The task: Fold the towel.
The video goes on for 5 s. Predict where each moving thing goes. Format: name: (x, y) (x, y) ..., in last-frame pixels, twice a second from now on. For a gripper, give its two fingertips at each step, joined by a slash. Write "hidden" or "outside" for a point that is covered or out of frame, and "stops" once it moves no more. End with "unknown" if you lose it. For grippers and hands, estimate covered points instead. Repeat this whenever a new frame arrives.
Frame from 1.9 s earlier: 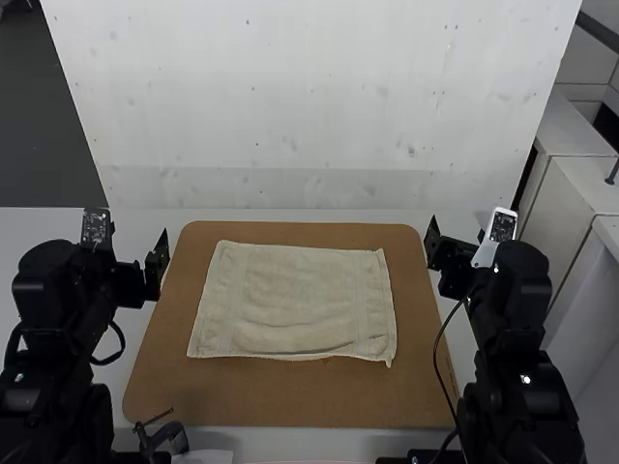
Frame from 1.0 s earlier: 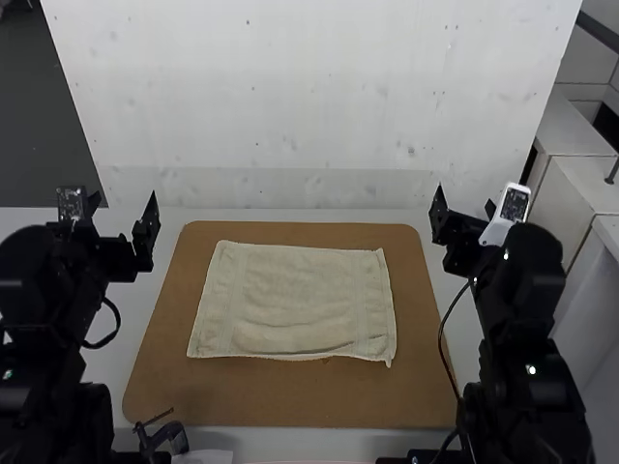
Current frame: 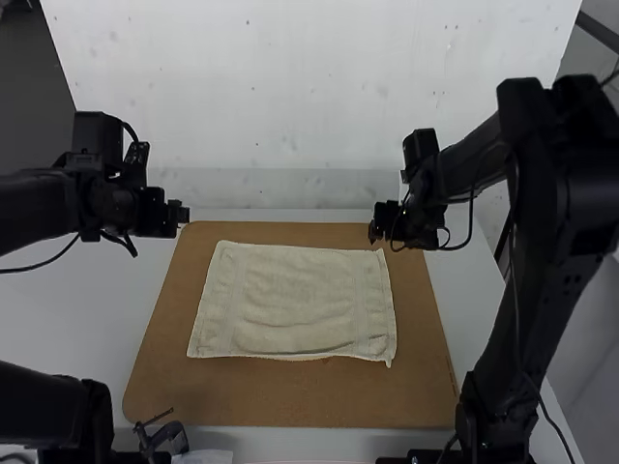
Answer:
beige towel: (295, 303) (295, 303) (295, 302) (295, 302) (296, 302) (298, 303) (305, 260) (307, 256) (307, 264) (307, 272) (305, 275)
left gripper: (144, 205)/(189, 214) (139, 209)/(183, 218) (157, 224)/(199, 230) (189, 246)/(227, 253) (216, 251)/(229, 255) (225, 253)/(231, 256) (224, 209)/(230, 212) (222, 219)/(228, 222) (221, 245)/(227, 248) (219, 271)/(226, 274) (204, 273)/(232, 273)
right gripper: (371, 243)/(409, 246) (361, 265)/(398, 265) (375, 256)/(381, 255) (375, 256)/(381, 255) (376, 259)/(383, 258) (378, 253)/(384, 252) (375, 201)/(381, 201) (377, 205)/(382, 205) (380, 226)/(385, 226) (382, 247)/(388, 247) (373, 249)/(401, 251)

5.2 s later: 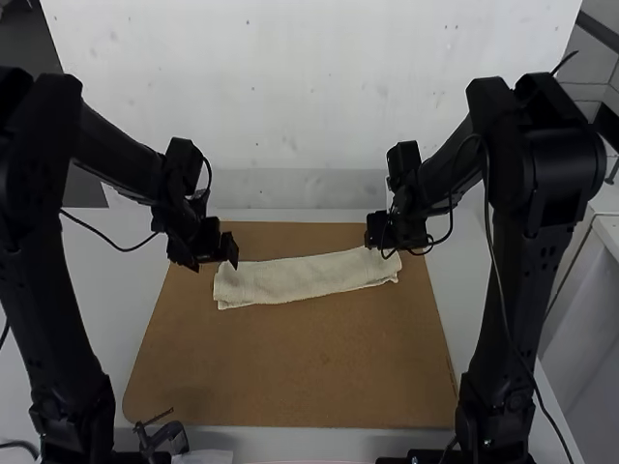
beige towel: (305, 276) (305, 276) (312, 274) (340, 268) (384, 259) (357, 262) (350, 264) (349, 263) (347, 263) (345, 265) (343, 266)
left gripper: (196, 272)/(236, 270) (170, 209)/(218, 206) (171, 214)/(216, 213) (170, 217)/(214, 217) (170, 221)/(214, 223) (169, 224)/(212, 227) stops
right gripper: (368, 248)/(407, 250) (370, 266)/(406, 267) (386, 259)/(400, 260) (409, 248)/(418, 247) (441, 230)/(450, 230) (342, 247)/(350, 244) (319, 256)/(328, 253) (325, 254)/(333, 252) (321, 258)/(329, 257) (308, 269)/(321, 265) (316, 241)/(346, 237)

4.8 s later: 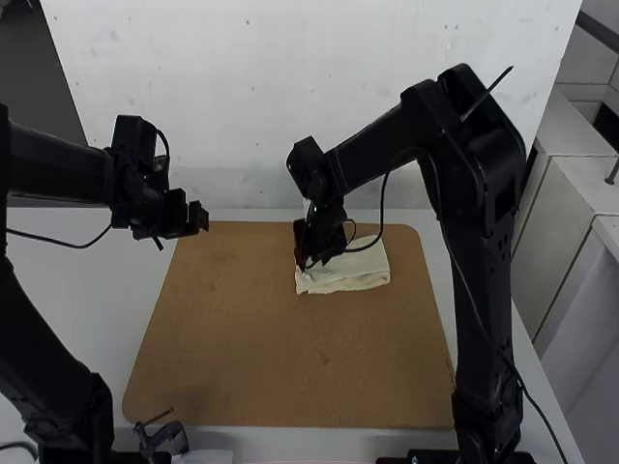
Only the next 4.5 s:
left gripper: (164, 226)/(208, 229) (165, 225)/(209, 228) (161, 208)/(206, 214) (150, 183)/(197, 192) (145, 176)/(195, 186) (140, 182)/(187, 185) (135, 187)/(180, 189) (135, 200)/(182, 209) (134, 204)/(182, 216) (133, 203)/(182, 216)
right gripper: (302, 272)/(324, 265) (338, 196)/(380, 194) (388, 187)/(432, 193) (420, 174)/(468, 185) (446, 172)/(499, 183) (450, 175)/(504, 185) (449, 178)/(504, 188) (445, 191)/(498, 200) (439, 203)/(492, 211) (433, 206)/(484, 210)

